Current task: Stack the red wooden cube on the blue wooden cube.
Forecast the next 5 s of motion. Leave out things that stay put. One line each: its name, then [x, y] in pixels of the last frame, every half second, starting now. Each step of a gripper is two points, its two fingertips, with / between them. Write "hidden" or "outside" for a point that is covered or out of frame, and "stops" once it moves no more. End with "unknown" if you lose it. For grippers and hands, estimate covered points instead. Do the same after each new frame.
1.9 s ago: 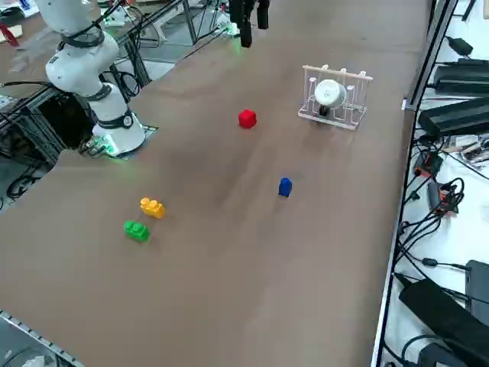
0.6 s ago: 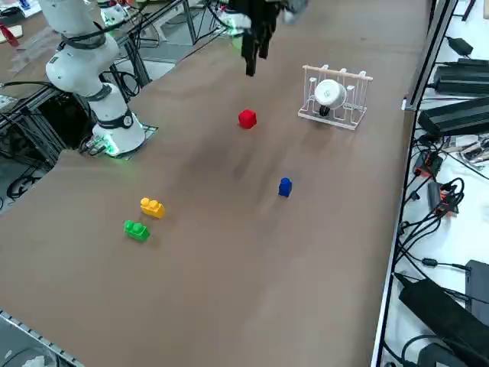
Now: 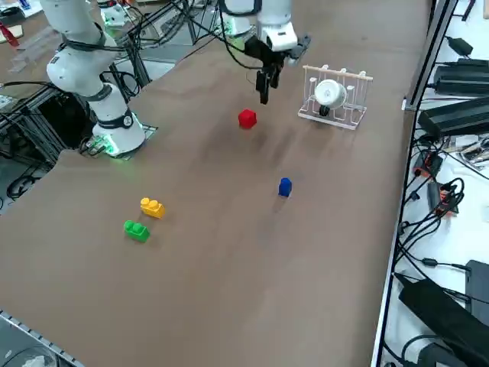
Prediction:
red wooden cube: [248, 119] [248, 119] [248, 119] [248, 119] [248, 119] [248, 119] [248, 119] [251, 116] [259, 110] [266, 117] [272, 136]
gripper: [264, 103]/[275, 88] [256, 117]/[267, 102] [246, 123]/[259, 109] [246, 119]/[259, 105] [244, 121]/[256, 108] [243, 124]/[256, 111] [242, 126]/[254, 113] [244, 125]/[253, 115] [253, 118]/[261, 107] [268, 118]/[272, 106] [281, 142]/[282, 128]

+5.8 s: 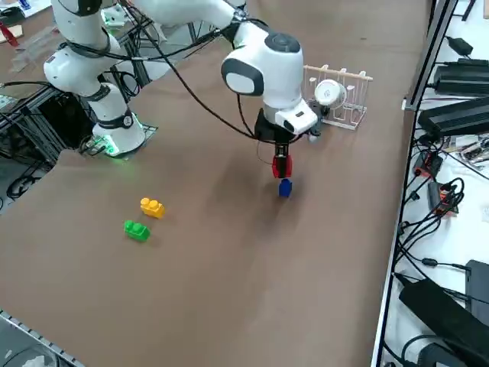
gripper: [281, 176]/[283, 160] [283, 178]/[284, 162] [284, 183]/[286, 166] stops

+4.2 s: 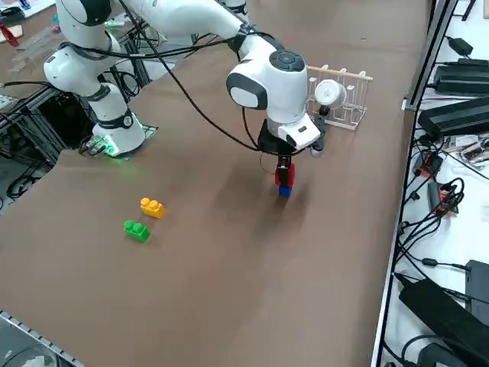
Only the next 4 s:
gripper: [283, 186]/[286, 166] [283, 186]/[286, 165] [288, 183]/[290, 161] [285, 153]/[288, 130] [271, 104]/[276, 82] [251, 52]/[266, 34] [247, 34]/[267, 18] [245, 36]/[266, 19] [243, 38]/[262, 22]

